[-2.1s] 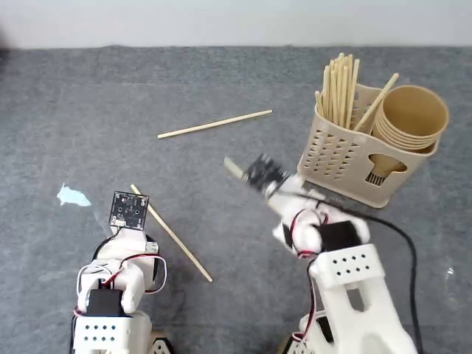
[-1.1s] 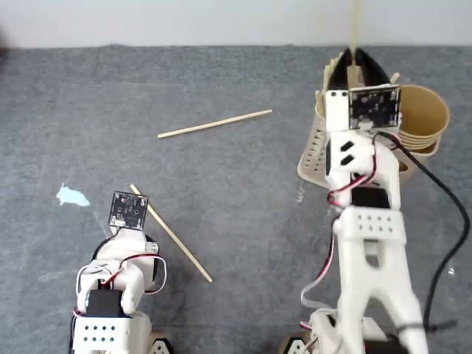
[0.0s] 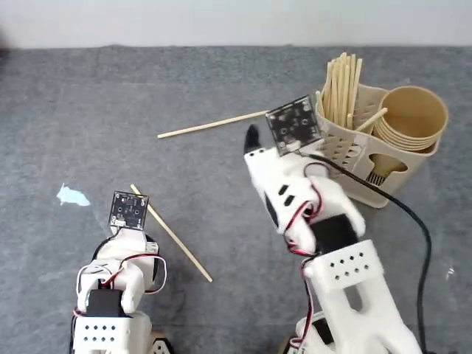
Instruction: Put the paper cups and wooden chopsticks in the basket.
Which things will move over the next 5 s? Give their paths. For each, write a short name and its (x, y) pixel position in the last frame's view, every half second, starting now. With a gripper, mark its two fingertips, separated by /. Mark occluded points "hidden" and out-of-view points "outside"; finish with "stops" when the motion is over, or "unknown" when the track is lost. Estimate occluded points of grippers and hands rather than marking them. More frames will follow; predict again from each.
wooden chopstick: (215, 124) (215, 124) (215, 124) (215, 124) (221, 137) (230, 153) (238, 169) (252, 185) (255, 189) stops
right gripper: (253, 125)/(299, 114) (227, 114)/(267, 105) (225, 108)/(260, 102) (224, 115)/(257, 108) (223, 130)/(255, 121) (222, 147)/(254, 136) (221, 163)/(253, 150) (221, 164)/(253, 155) (229, 181)/(262, 173) (240, 186)/(272, 179) (251, 178)/(283, 175)

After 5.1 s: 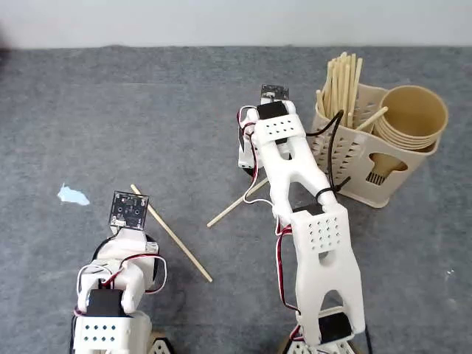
wooden chopstick: (255, 189) (260, 189) (222, 199) hidden hidden hidden (354, 74) (339, 110) stops
right gripper: (254, 176)/(285, 174) (260, 176)/(266, 176) (218, 177)/(224, 176) (269, 118)/(277, 118) (320, 59)/(329, 59) (372, 0)/(381, 0) (347, 34)/(365, 35) (304, 65)/(355, 61) (230, 176)/(276, 158) (226, 200)/(269, 181) (222, 224)/(262, 205)

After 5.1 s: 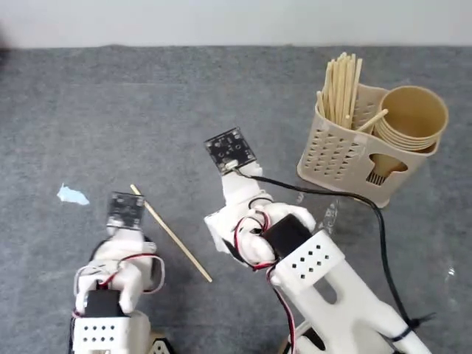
wooden chopstick: (172, 233) hidden hidden hidden (214, 191) (281, 114) (340, 80) (312, 171) (273, 239) (252, 247) (243, 251)
left gripper: (125, 246)/(133, 247) (96, 255)/(105, 254) (68, 264)/(76, 260) stops
right gripper: (221, 229)/(261, 209) (196, 242)/(229, 223) (170, 256)/(196, 236) (185, 239)/(191, 235) (214, 199)/(221, 195) (277, 107)/(287, 105) (336, 64)/(344, 64) (347, 70)/(382, 68) (316, 106)/(365, 101) (264, 161)/(309, 151) (237, 201)/(274, 188)

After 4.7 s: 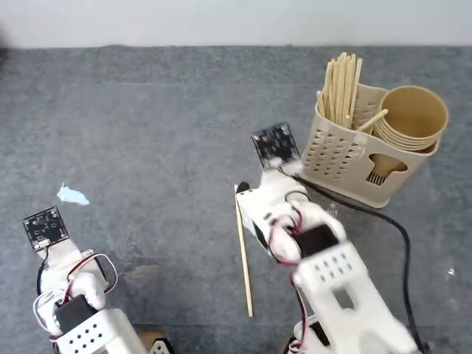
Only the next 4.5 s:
wooden chopstick: (243, 251) (244, 251) (247, 251) (253, 214) (296, 113) hidden (356, 69) (353, 84) (349, 99) (346, 111)
right gripper: (243, 183)/(286, 171) (234, 207)/(266, 195) (233, 208)/(247, 203) (237, 170)/(244, 167) (294, 58)/(302, 57) outside (349, 40)/(358, 40) (330, 92)/(339, 92) (310, 144)/(319, 144) (295, 185)/(304, 185)

